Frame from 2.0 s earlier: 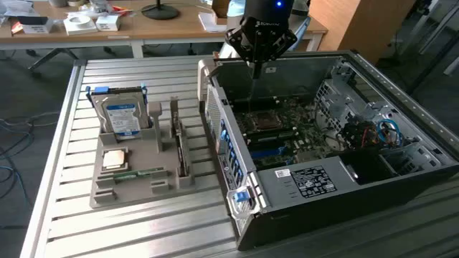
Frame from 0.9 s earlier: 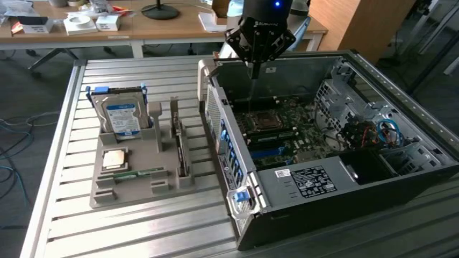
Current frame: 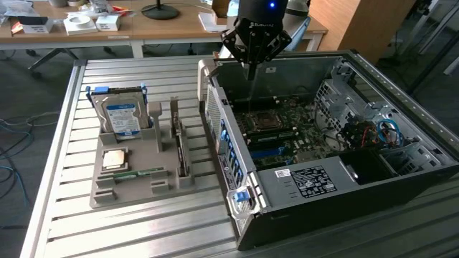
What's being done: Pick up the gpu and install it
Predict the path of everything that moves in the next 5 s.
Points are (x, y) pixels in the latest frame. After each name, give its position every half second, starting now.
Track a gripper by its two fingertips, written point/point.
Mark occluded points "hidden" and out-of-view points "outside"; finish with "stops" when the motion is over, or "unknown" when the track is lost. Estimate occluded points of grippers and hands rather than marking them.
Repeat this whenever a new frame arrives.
gripper: (249, 77)/(248, 77) (246, 78)/(246, 78) (244, 78)/(244, 78) (242, 79)/(242, 79) (240, 80)/(240, 80) (238, 80)/(238, 80) (235, 80)/(234, 80) (231, 81)/(231, 81) (227, 82)/(227, 82) (224, 82)/(223, 82) (220, 83)/(220, 83)

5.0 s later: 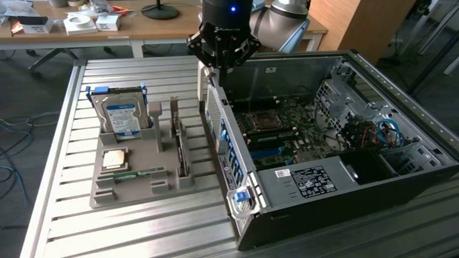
gripper: (220, 83)/(220, 83) (218, 83)/(218, 83) (215, 84)/(215, 84) (213, 84)/(213, 84) (211, 85)/(211, 85) (208, 85)/(207, 85) (204, 86)/(203, 86) (200, 86)/(200, 86) (197, 87)/(197, 87) (195, 87)/(195, 87) (193, 88)/(192, 88)

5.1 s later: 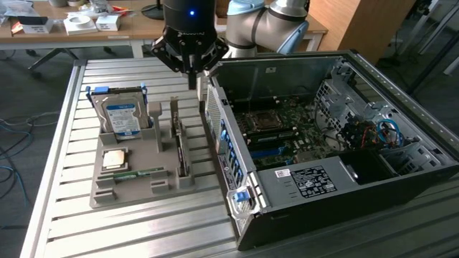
gripper: (192, 88)/(192, 88) (190, 88)/(189, 88) (188, 89)/(187, 89) (186, 89)/(185, 89) (184, 90)/(183, 90) (182, 90)/(181, 90) (178, 91)/(178, 91) (176, 92)/(176, 92) stops

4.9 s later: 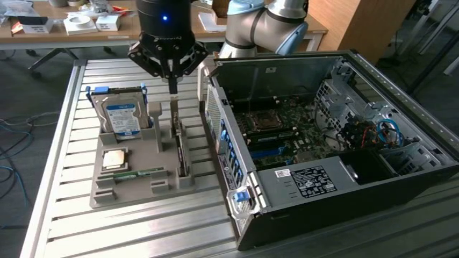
gripper: (174, 92)/(173, 92) (173, 93)/(172, 93) (171, 93)/(171, 93) (171, 93)/(170, 93) (171, 93)/(170, 93) (171, 93)/(170, 93) (171, 95)/(171, 95) (172, 100)/(171, 100) (173, 104)/(172, 104) (173, 108)/(173, 108) (173, 108)/(173, 108)

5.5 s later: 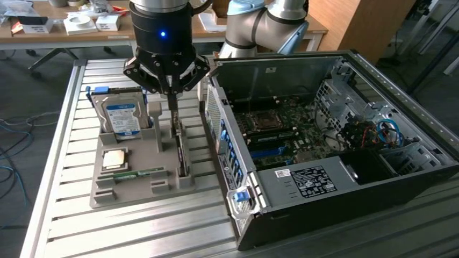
gripper: (173, 108)/(173, 108) (173, 108)/(173, 108) (178, 108)/(168, 109) (182, 107)/(165, 109) (182, 108)/(164, 110) (182, 111)/(164, 112) (182, 113)/(165, 114) (182, 115)/(165, 116) (182, 117)/(165, 118) stops

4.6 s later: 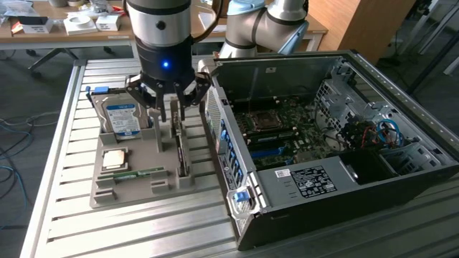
gripper: (182, 119)/(165, 120) (182, 120)/(166, 122) (182, 122)/(166, 124) (183, 125)/(166, 127) (183, 128)/(167, 129) (183, 130)/(167, 132) (183, 133)/(167, 134) (183, 136)/(168, 137) (184, 137)/(169, 138) stops

